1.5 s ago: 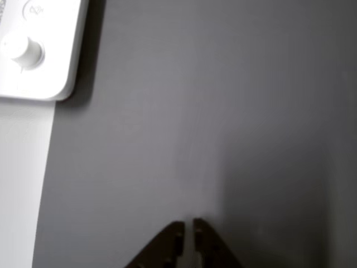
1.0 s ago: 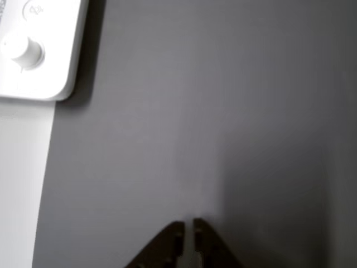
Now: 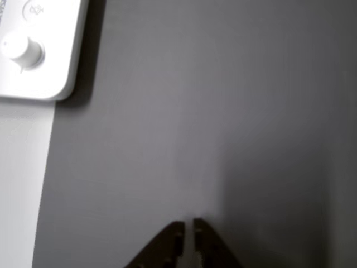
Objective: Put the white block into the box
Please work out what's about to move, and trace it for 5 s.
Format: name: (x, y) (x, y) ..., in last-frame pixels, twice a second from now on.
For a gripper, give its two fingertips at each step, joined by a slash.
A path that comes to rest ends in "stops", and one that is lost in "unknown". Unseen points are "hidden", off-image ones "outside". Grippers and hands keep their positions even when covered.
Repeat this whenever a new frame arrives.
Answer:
white block: hidden hidden hidden (239, 9) (228, 37) (214, 83) (203, 152) (185, 177) (173, 192) (173, 188) (172, 184)

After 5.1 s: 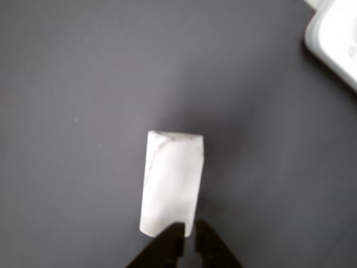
white block: (172, 183) (162, 186) (152, 189) (141, 187) (134, 187) (132, 192) (133, 198) (136, 202) (144, 206) (148, 210) (152, 215)
black gripper: (181, 223)/(198, 221) (153, 221)/(198, 220) (124, 219)/(197, 219) (86, 220)/(197, 218) (65, 224)/(197, 218) (60, 225)/(197, 218) (70, 223)/(197, 218) (88, 219)/(197, 218) (89, 219)/(197, 218) (91, 219)/(197, 218) (94, 218)/(196, 218)

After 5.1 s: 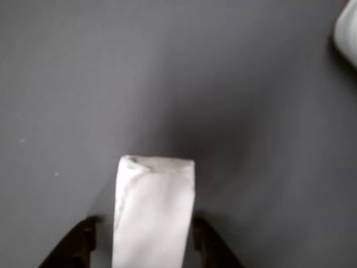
white block: (153, 216) (149, 218) (155, 220) (167, 219) stops
black gripper: (94, 218)/(196, 218) (101, 217)/(197, 218) (115, 216)/(198, 219) (129, 215)/(201, 219) stops

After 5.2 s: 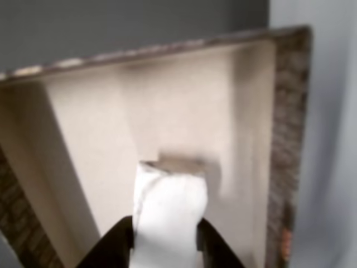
white block: (168, 219) (159, 213) (150, 207) (140, 201) (170, 177) hidden hidden hidden hidden hidden hidden
black gripper: (130, 217)/(201, 219) (106, 220)/(200, 219) (81, 223)/(198, 219) (57, 226)/(197, 219) (73, 223)/(197, 219) (106, 222)/(197, 219) (143, 223)/(197, 220) (181, 223)/(197, 220) stops

